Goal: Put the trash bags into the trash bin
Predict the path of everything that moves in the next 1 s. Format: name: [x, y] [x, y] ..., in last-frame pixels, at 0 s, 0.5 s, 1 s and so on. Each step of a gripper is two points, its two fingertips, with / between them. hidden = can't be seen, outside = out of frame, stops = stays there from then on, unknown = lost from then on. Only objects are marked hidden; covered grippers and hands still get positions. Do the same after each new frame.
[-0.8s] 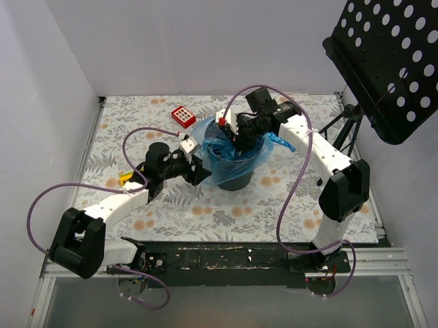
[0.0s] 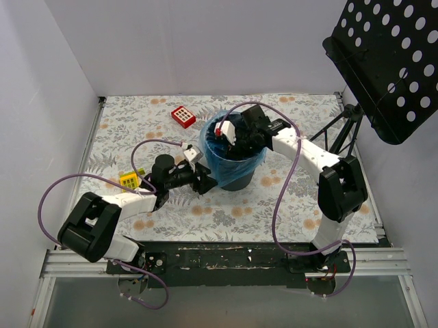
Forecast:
robot's left gripper: [212, 172]/[219, 182] [210, 168]/[218, 179] [187, 142]/[205, 160]
robot's right gripper: [232, 166]/[236, 150] [231, 157]/[235, 139] [240, 119]/[256, 100]

